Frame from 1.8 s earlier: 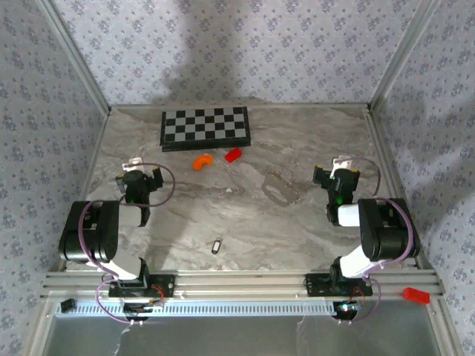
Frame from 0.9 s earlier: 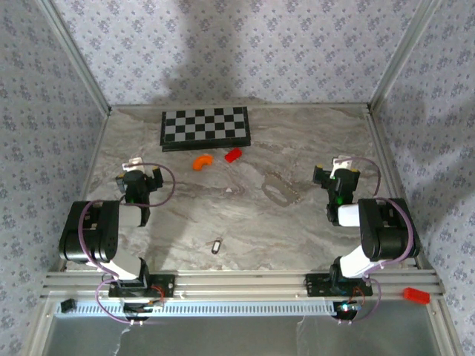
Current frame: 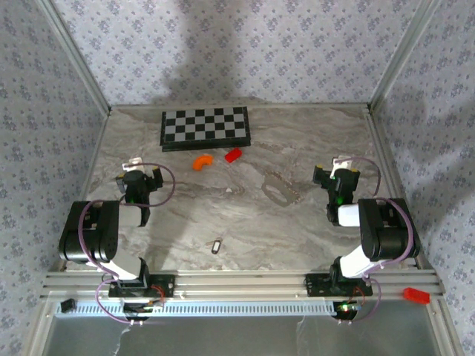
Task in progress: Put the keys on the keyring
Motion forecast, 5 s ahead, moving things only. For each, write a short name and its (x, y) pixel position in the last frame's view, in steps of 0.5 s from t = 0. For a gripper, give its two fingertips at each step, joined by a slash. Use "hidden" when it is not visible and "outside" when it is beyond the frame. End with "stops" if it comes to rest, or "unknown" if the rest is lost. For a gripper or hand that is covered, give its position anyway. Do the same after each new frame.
robot's left gripper: (126, 175)/(151, 169) (126, 175)/(151, 169) (126, 175)/(151, 169) (126, 175)/(151, 169) (124, 166)/(151, 160) (175, 173)/(199, 172) (217, 187)/(236, 191) (237, 187)/(254, 192) stops
robot's right gripper: (322, 166)/(348, 170) (322, 166)/(348, 170) (322, 166)/(348, 170) (322, 166)/(348, 170) (314, 163)/(342, 164) (302, 163)/(330, 163) (289, 187)/(310, 187) (293, 196)/(306, 197) (289, 200)/(297, 200) stops

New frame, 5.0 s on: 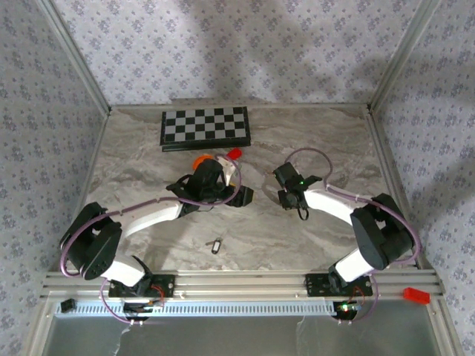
metal keyring plate with small rings: (281, 189) (281, 189) (281, 189) (281, 189) (281, 189) (281, 189) (281, 189) (279, 190) (276, 193) (271, 198) (269, 200)
robot's left gripper: (235, 187)/(252, 193) (234, 187)/(251, 193) (234, 188)/(251, 194) (232, 188)/(249, 195) (230, 189)/(247, 195) (229, 188)/(246, 194) (227, 186)/(244, 192) (226, 184)/(243, 190) (222, 181)/(239, 187) stops
robot's right gripper: (289, 201)/(296, 199) (290, 200)/(296, 198) (290, 200)/(296, 198) (291, 200)/(296, 199) (292, 200)/(295, 199) (293, 199)/(295, 198) (294, 198)/(294, 198) (278, 200)/(279, 200) (264, 206)/(264, 206) (265, 214)/(266, 214) (269, 219)/(271, 218)

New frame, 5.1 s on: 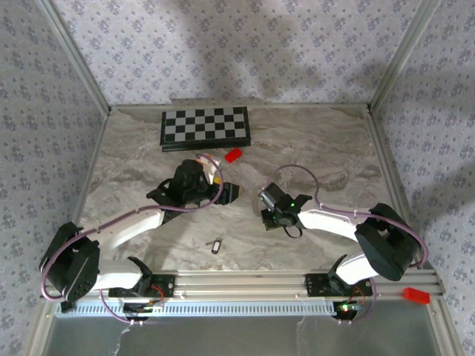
metal keyring plate with small rings: (269, 200) (269, 202) (269, 202) (269, 202) (269, 202) (269, 202) (267, 202) (264, 226) (256, 222) (253, 213) (252, 215)
robot's left gripper: (221, 181)/(238, 187) (221, 181)/(238, 187) (221, 181)/(238, 187) (221, 180)/(238, 186) (221, 180)/(238, 187) (221, 180)/(238, 187) (221, 179)/(238, 186) (235, 183)/(247, 198) (239, 188)/(242, 206) (243, 198)/(243, 215) (248, 194)/(247, 211)
robot's right gripper: (269, 219)/(271, 218) (273, 220)/(274, 219) (274, 220)/(276, 220) (275, 220)/(277, 219) (274, 219)/(276, 218) (275, 220)/(276, 219) (274, 210)/(275, 210) (267, 204)/(267, 204) (257, 200)/(257, 200) stops

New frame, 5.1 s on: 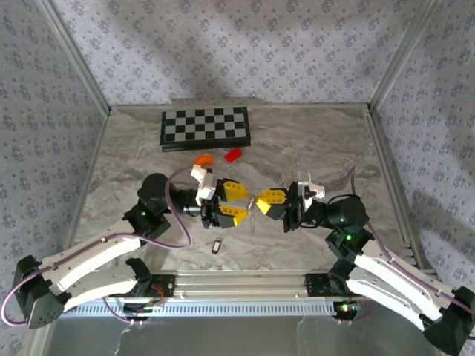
metal keyring plate with small rings: (252, 216) (250, 224) (250, 225) (254, 220) (250, 228) (253, 229) stops
robot's left gripper: (249, 194)/(248, 211) (252, 199)/(251, 209) (253, 202)/(253, 202) (251, 203)/(251, 204) (252, 208)/(252, 208) (254, 213)/(254, 213) (255, 215)/(255, 215) (254, 215)/(255, 215) (246, 206)/(247, 216) (246, 202)/(247, 215) (248, 205)/(248, 216)
robot's right gripper: (257, 199)/(257, 198) (257, 199)/(257, 199) (258, 200)/(258, 200) (258, 210)/(260, 198) (259, 215)/(262, 203) (260, 216)/(263, 207) (259, 218)/(261, 210) (258, 217)/(258, 216) (263, 217)/(264, 216) (257, 213)/(257, 213) (257, 212)/(257, 212)

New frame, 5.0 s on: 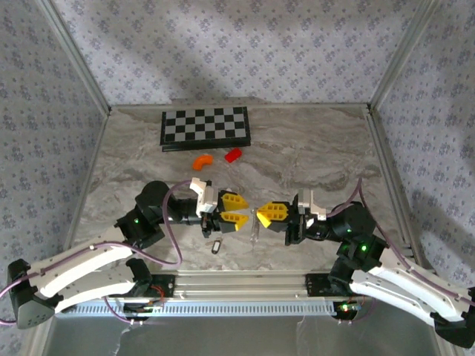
metal keyring plate with small rings: (255, 228) (257, 227) (252, 231) (248, 237) (248, 238) (249, 237) (251, 234) (252, 233) (251, 233) (249, 232) (248, 232)
robot's left gripper: (248, 205)/(248, 216) (251, 206)/(251, 215) (253, 210)/(253, 215) (253, 212)/(253, 213) (254, 217)/(254, 218) (253, 219)/(253, 219) (254, 219)/(254, 219) (253, 216)/(253, 219) (245, 209)/(246, 221) (243, 209)/(243, 222) (246, 212)/(246, 222)
robot's right gripper: (257, 212)/(257, 212) (257, 214)/(257, 213) (256, 213)/(256, 212) (255, 214)/(255, 213) (256, 217)/(259, 203) (256, 224)/(258, 213) (254, 224)/(255, 218) (255, 220)/(255, 219) (257, 219)/(257, 218) (252, 217)/(252, 217) (250, 218)/(250, 218)

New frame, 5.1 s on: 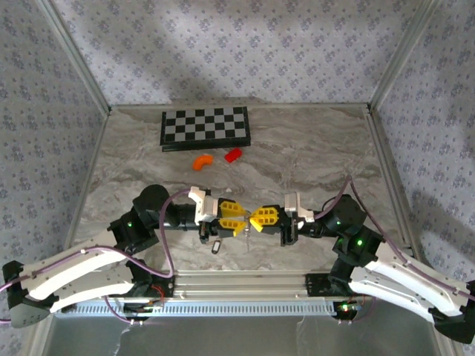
metal keyring plate with small rings: (247, 231) (247, 233) (247, 232) (249, 230) (249, 224) (235, 197) (214, 184) (205, 181) (193, 178) (195, 182) (200, 182)
robot's left gripper: (246, 213)/(246, 222) (247, 215)/(246, 220) (247, 217)/(247, 218) (248, 214)/(248, 215) (245, 206)/(246, 207) (230, 181)/(230, 182) (210, 165)/(210, 165) (194, 164)/(194, 164) (186, 164)/(186, 164) stops
robot's right gripper: (250, 218)/(250, 218) (250, 218)/(250, 218) (250, 219)/(250, 219) (250, 223)/(250, 212) (259, 222)/(265, 196) (260, 186)/(276, 175) (240, 209)/(252, 197) (222, 237)/(228, 221) (221, 241)/(224, 230) (221, 243)/(222, 236) (221, 242)/(222, 241)

